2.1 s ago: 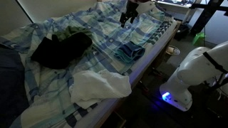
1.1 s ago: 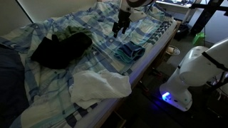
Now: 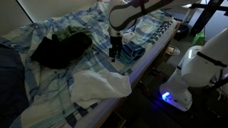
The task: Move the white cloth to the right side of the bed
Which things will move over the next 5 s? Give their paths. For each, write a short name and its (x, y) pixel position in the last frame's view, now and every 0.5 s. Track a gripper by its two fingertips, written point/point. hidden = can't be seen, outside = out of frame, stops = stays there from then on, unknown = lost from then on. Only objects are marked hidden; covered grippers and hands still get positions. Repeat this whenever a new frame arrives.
white cloth: (99, 87) (99, 87) (99, 87) (99, 87) (99, 87) (99, 87) (99, 85) (100, 83) (102, 77) (106, 69) (109, 62)
gripper: (119, 56)/(113, 62) (118, 57)/(113, 62) (119, 62)/(115, 67) (120, 69)/(117, 74) (118, 74)/(117, 80) (115, 78)/(115, 84) (113, 78)/(114, 80) (113, 74)/(113, 75) (114, 66)/(114, 67) (117, 56)/(117, 57) (121, 50)/(121, 51)

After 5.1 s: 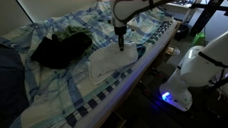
white cloth: (110, 60) (116, 56) (119, 52) (119, 53) (117, 56) (117, 54) (119, 51) (118, 53) (117, 55) (114, 56) (111, 56)
gripper: (122, 50)/(122, 50) (126, 47)/(126, 47) (131, 41)/(131, 42) (126, 44)/(125, 45) (122, 48)/(122, 49) (125, 43)/(125, 44) (128, 39)/(127, 40) (125, 43)/(125, 44) (125, 44)/(125, 45) (119, 49)/(118, 50) (115, 50)/(114, 51)

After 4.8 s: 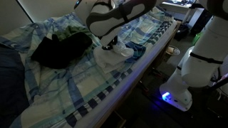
white cloth: (112, 56) (110, 56) (108, 57) (106, 58) stops
gripper: (116, 49)/(115, 50) (114, 51)/(114, 52) (112, 53)/(111, 54) (108, 54)/(107, 55) (108, 60)/(107, 60) (107, 61)/(106, 62) (107, 56)/(101, 61) (104, 53)/(94, 61) (98, 54)/(88, 61) (95, 56)/(86, 62) (93, 56)/(89, 59)

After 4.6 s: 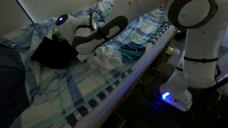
white cloth: (105, 60) (105, 60) (106, 59) (108, 60) (110, 60) stops
gripper: (94, 55)/(86, 62) (93, 56)/(89, 59) (91, 54)/(91, 55) (103, 50)/(102, 50) (113, 50)/(113, 50) (119, 59)/(119, 59) (120, 62)/(119, 62) (120, 62)/(119, 63) (125, 57)/(119, 62) (125, 53)/(116, 60) (123, 51)/(114, 59)

